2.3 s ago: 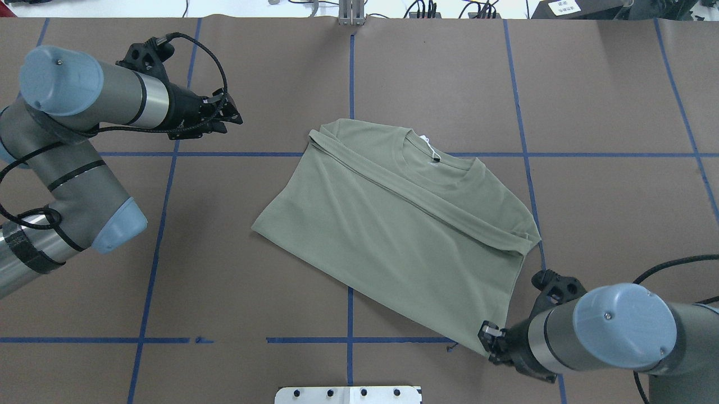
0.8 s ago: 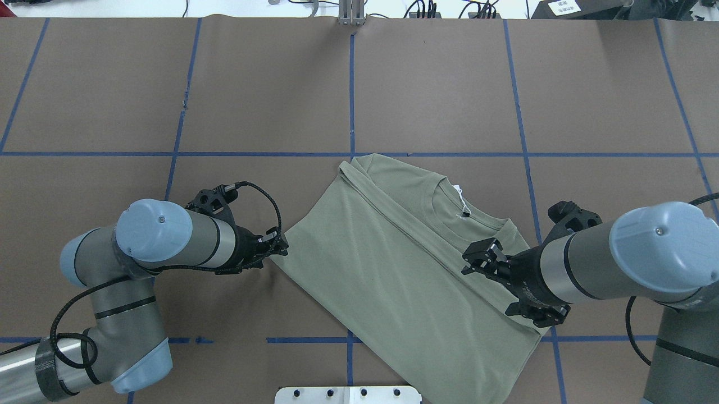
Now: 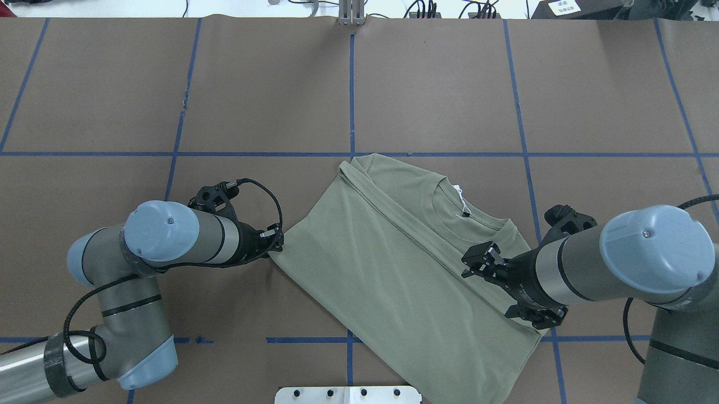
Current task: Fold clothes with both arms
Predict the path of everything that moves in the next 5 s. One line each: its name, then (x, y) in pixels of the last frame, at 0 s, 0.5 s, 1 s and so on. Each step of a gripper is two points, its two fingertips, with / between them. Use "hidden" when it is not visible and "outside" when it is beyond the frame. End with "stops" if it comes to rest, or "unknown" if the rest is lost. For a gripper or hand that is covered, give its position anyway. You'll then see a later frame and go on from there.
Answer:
olive green shirt: (413, 277) (391, 248) (369, 218) (357, 200) (353, 192) stops
robot's left gripper: (266, 252)/(280, 245) (254, 199)/(255, 199) (261, 113)/(262, 113) (286, 68)/(287, 67) (287, 74)/(303, 66) (265, 106)/(282, 98) (256, 114)/(273, 106) (252, 118)/(269, 110) stops
robot's right gripper: (466, 274)/(505, 310) (459, 269)/(498, 305) (455, 260)/(493, 296) (458, 252)/(496, 288) (432, 240)/(468, 274) (395, 257)/(438, 275) (380, 274)/(421, 265) (373, 287)/(407, 270) (374, 288)/(400, 274) (385, 282)/(388, 281) (393, 267)/(394, 267)

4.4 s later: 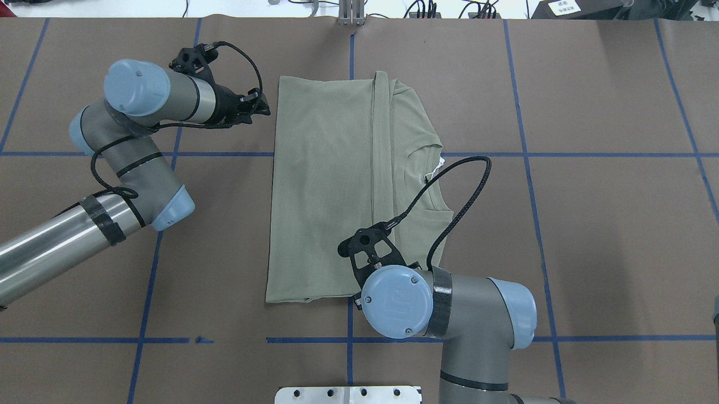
robot's right gripper: (383, 284)/(390, 280) (390, 269)/(390, 269) (418, 272)/(418, 272) (434, 283)/(435, 283) (442, 288)/(445, 287) (424, 276)/(455, 266) (398, 214)/(439, 201) (386, 183)/(424, 169) (396, 169)/(432, 155) (432, 142)/(468, 125) (416, 129)/(454, 115)

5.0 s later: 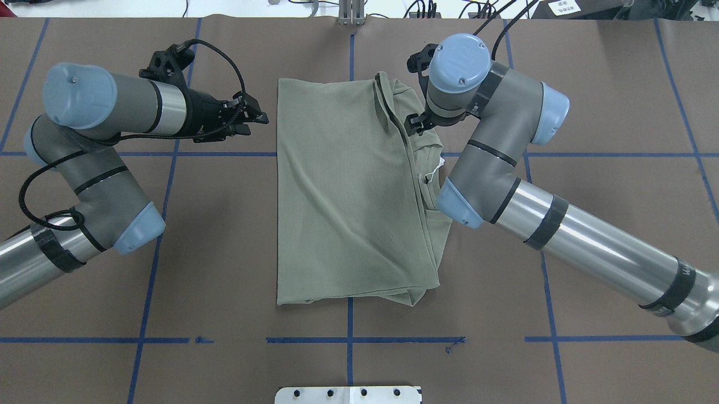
robot's left gripper: (249, 130)/(266, 120) (241, 136)/(257, 126) (238, 139)/(254, 129) (237, 139)/(254, 129) (239, 138)/(255, 128) stops
robot's right gripper: (419, 131)/(457, 117) (382, 114)/(420, 102) (381, 124)/(416, 111) (425, 106)/(459, 89) (421, 94)/(458, 80) (405, 164)/(447, 169) (398, 229)/(436, 249) (411, 260)/(440, 286) (412, 269)/(438, 291) (415, 274)/(436, 292) (423, 281)/(425, 282)

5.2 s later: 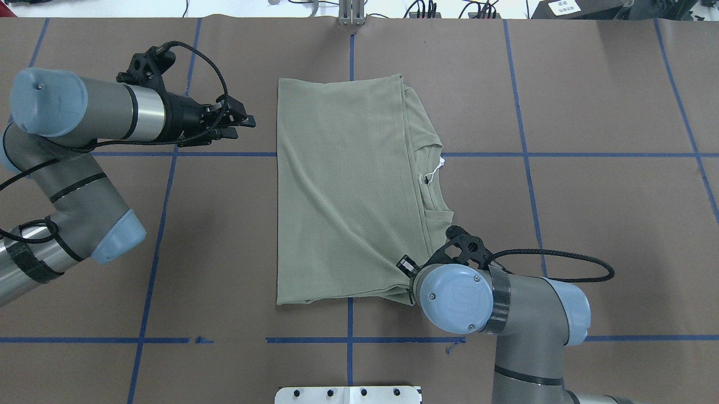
olive green shirt: (357, 191) (357, 191) (357, 191) (357, 191) (357, 191) (357, 191) (357, 191) (357, 191) (357, 191) (358, 198) (358, 205)
robot's left gripper: (237, 133)/(253, 123) (237, 135)/(253, 123) (253, 208)/(270, 192) (266, 276)/(285, 259) (272, 303)/(293, 287) (276, 306)/(296, 291) (274, 303)/(294, 287) (279, 302)/(297, 288) (291, 294)/(292, 293) (297, 308)/(298, 307) (301, 310)/(302, 309)
robot's right gripper: (421, 280)/(423, 281) (421, 281)/(422, 283) (421, 282)/(423, 284) (419, 283)/(420, 284) (418, 283)/(420, 284) (418, 283)/(420, 285) (418, 284)/(420, 285) (418, 284)/(420, 285) (419, 283)/(421, 285) (424, 296)/(426, 298) (436, 283)/(437, 285)

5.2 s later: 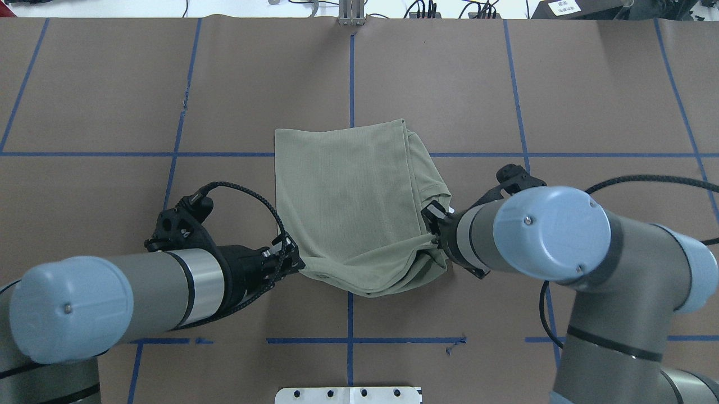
olive green shirt: (358, 209) (358, 198) (358, 188) (355, 180) (354, 175) stops
robot's left gripper: (298, 265)/(299, 263) (292, 198)/(293, 197) (286, 148)/(287, 147) (280, 121)/(281, 121) (255, 101)/(272, 90) (234, 86)/(259, 74) (184, 95)/(209, 87) (169, 101)/(194, 94) stops
robot's right gripper: (437, 241)/(438, 243) (424, 178)/(426, 180) (411, 151)/(413, 153) (405, 137)/(407, 139) (408, 99)/(431, 110) (451, 73)/(487, 88) (488, 71)/(522, 86) (435, 129)/(438, 130) (385, 156)/(385, 156) (392, 131)/(392, 131) (430, 94)/(430, 94)

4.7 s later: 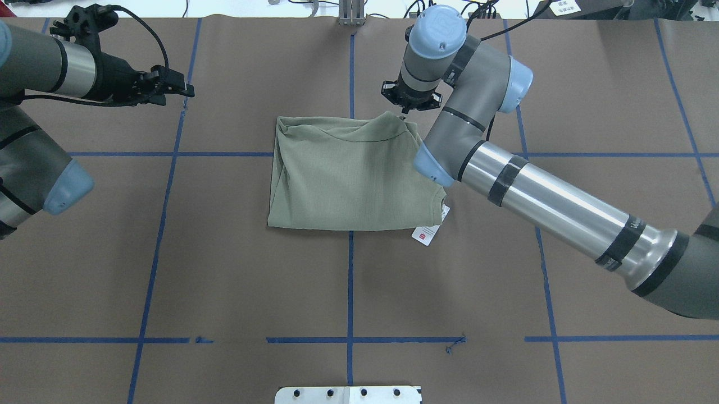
robot's left gripper: (166, 101)/(193, 93) (162, 101)/(188, 94) (104, 98)/(132, 101) outside/(20, 104) outside outside outside outside outside outside outside
robot's right gripper: (405, 112)/(405, 112) (452, 92)/(452, 92) (554, 101)/(554, 101) (682, 119)/(682, 119) outside outside outside outside stops

